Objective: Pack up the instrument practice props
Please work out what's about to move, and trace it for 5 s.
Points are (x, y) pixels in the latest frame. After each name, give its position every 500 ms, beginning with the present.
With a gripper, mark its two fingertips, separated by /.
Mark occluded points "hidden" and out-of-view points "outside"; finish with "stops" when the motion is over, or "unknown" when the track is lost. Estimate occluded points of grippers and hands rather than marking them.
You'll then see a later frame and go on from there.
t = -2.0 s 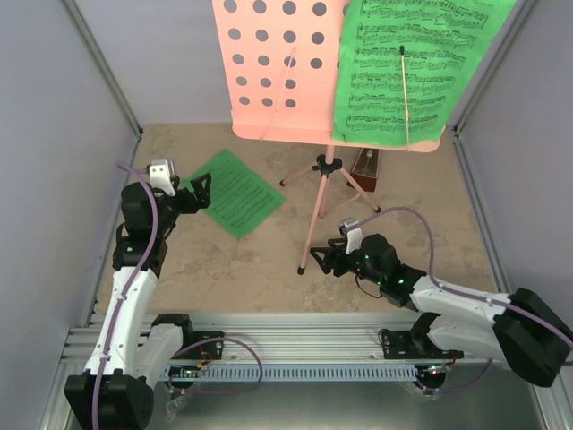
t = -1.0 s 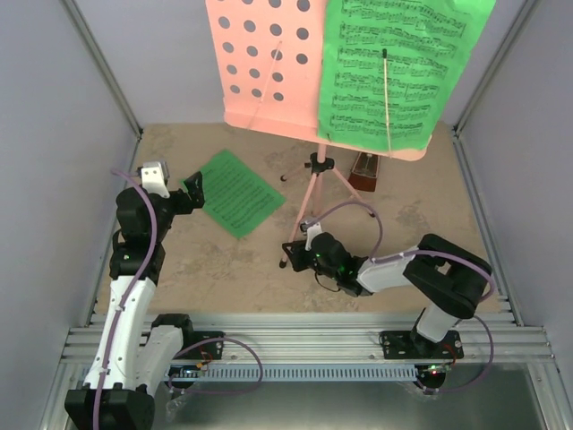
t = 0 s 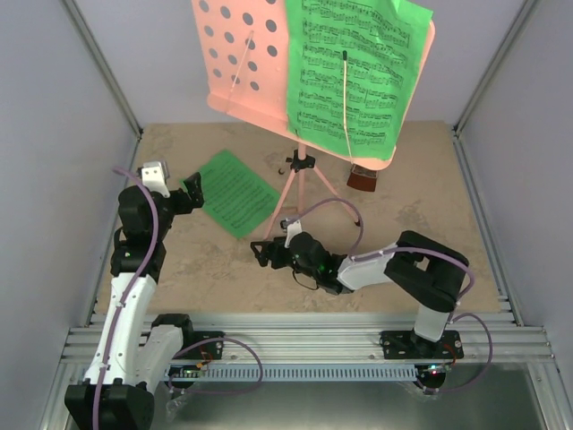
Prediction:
robot's left gripper: (164, 178)/(198, 174) (155, 182)/(190, 175) (167, 180)/(198, 175) (217, 148)/(237, 157) (257, 127)/(271, 139) (276, 103)/(292, 108) (282, 98)/(295, 103) (293, 106)/(304, 111) (300, 107)/(305, 111) (300, 107)/(300, 107) (297, 105)/(297, 105)
robot's right gripper: (251, 245)/(274, 240) (280, 250)/(304, 239) (362, 206)/(391, 207) (379, 200)/(401, 183) (375, 198)/(384, 174) (374, 194)/(382, 170) (369, 196)/(375, 171) (359, 199)/(364, 174) (342, 192)/(347, 168) (345, 157)/(356, 133) (329, 125)/(345, 112)

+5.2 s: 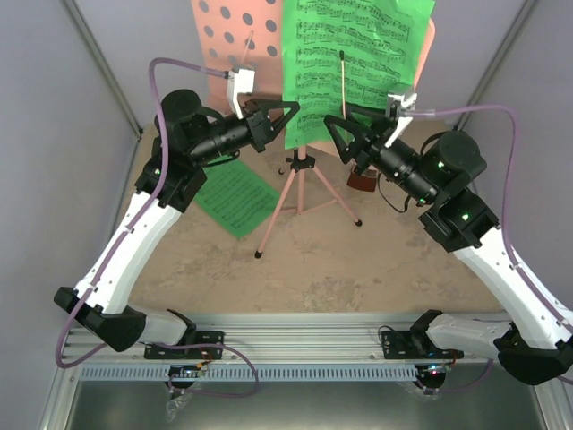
green sheet music page: (351, 67) (330, 64) (291, 69) (242, 124) (238, 183) (242, 186) (224, 189) (218, 193) (213, 196) stops
robot's left gripper: (297, 105)/(297, 105) (289, 105)/(289, 105) (246, 103)/(246, 103) (214, 169)/(214, 169) (210, 218)/(210, 218) (214, 208)/(214, 208) (205, 212)/(205, 212) (189, 216)/(207, 208) (168, 179)/(194, 169) (269, 194)/(280, 199) (288, 180)/(296, 186)
robot's right gripper: (327, 118)/(342, 107) (331, 102)/(332, 102) (337, 104)/(338, 103) (341, 103)/(342, 102) (344, 115)/(360, 104) (373, 151)/(403, 117) (385, 179)/(423, 150) (373, 191)/(410, 170) (351, 220)/(383, 208) (353, 213)/(384, 207) (352, 212)/(382, 208)

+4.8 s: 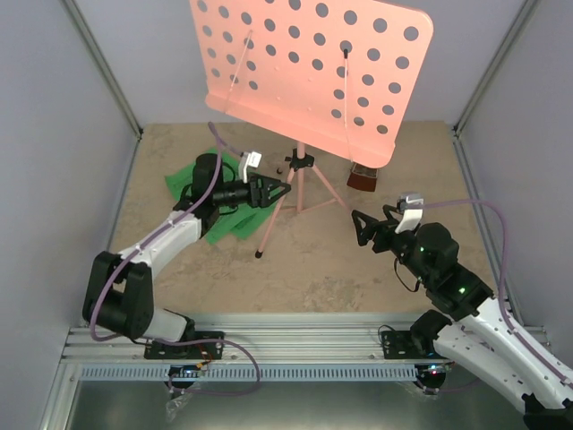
pink music stand: (308, 96) (309, 94) (313, 96) (319, 102) (330, 105) stops
robot's left gripper: (281, 183)/(290, 187) (294, 185)/(296, 187) (296, 190)/(298, 192) (318, 200)/(322, 201) (315, 201)/(335, 201) (279, 193)/(302, 199) (278, 189)/(301, 207) (298, 180)/(314, 194) (305, 177)/(320, 190) (310, 177)/(318, 185) (311, 176)/(314, 179)
robot's right gripper: (354, 212)/(384, 207) (349, 214)/(378, 209) (351, 216)/(379, 211) (359, 217)/(388, 215) (362, 217)/(392, 215) (365, 217)/(395, 215) (367, 217)/(397, 215) (371, 218)/(400, 216) stops

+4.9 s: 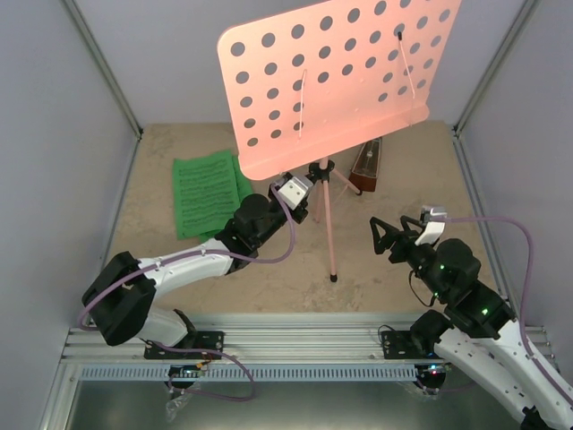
robot's left gripper: (311, 176)/(315, 179) (310, 175)/(312, 175) (309, 178)/(311, 177) (313, 192)/(314, 191) (294, 180)/(307, 180) (304, 179)/(315, 176) (311, 176)/(314, 173) (311, 177)/(311, 175) (311, 187)/(309, 173) (280, 187)/(293, 192) (291, 185)/(312, 208)
robot's right gripper: (372, 219)/(402, 218) (376, 219)/(405, 218) (382, 219)/(411, 219) (387, 220)/(415, 221) (392, 221)/(420, 222) (391, 222)/(419, 224) (392, 223)/(420, 224) (395, 223)/(423, 225) (395, 223)/(423, 225) (399, 224)/(427, 227) (402, 225)/(430, 228)

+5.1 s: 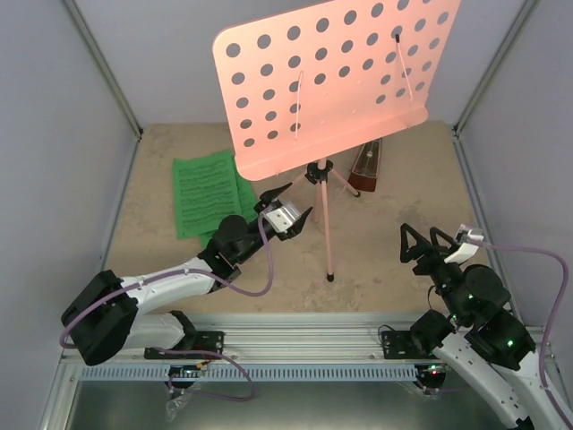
robot's left gripper: (292, 184)/(311, 207) (305, 173)/(317, 192) (308, 174)/(315, 185) (311, 177)/(313, 178) (309, 177)/(311, 178) (305, 175)/(306, 175) (299, 177)/(304, 169) (285, 176)/(299, 177) (296, 208)/(310, 215) (311, 218)/(322, 223) (318, 212)/(328, 216)
robot's right gripper: (404, 225)/(432, 229) (408, 225)/(436, 229) (412, 226)/(439, 231) (412, 226)/(439, 231) (412, 226)/(439, 231) (412, 226)/(439, 231) (408, 224)/(436, 227) (355, 209)/(382, 195) (328, 180)/(346, 166) (318, 157)/(331, 144) (315, 152)/(323, 143)

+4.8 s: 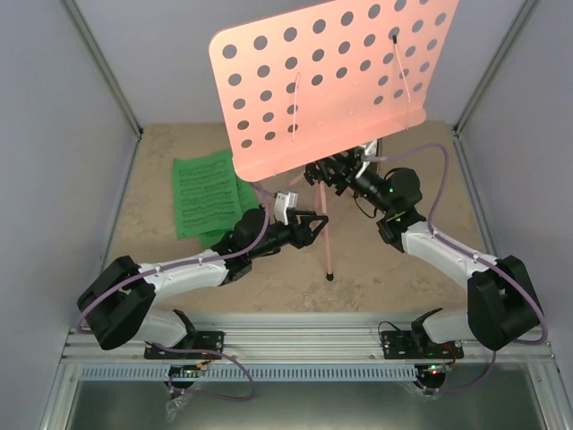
pink music stand: (328, 107) (328, 107) (328, 111) (337, 123) (340, 128) (333, 127) (333, 137) (334, 137) (339, 138) (343, 140) (345, 139)
robot's left gripper: (316, 214)/(327, 218) (323, 211)/(329, 213) (326, 214)/(329, 216) (330, 226)/(332, 229) (324, 232)/(326, 235) (322, 230)/(324, 233) (321, 233)/(323, 236) (321, 233)/(323, 236) (323, 230)/(325, 233) (327, 232)/(329, 236) (331, 232)/(333, 235)
robot's right gripper: (314, 154)/(325, 143) (317, 150)/(321, 145) (319, 155)/(323, 150) (328, 173)/(333, 167) (332, 192)/(345, 178) (339, 217)/(363, 195) (325, 215)/(347, 191) (308, 214)/(328, 185) (304, 212)/(316, 191) (308, 214)/(320, 195) (306, 208)/(318, 191)

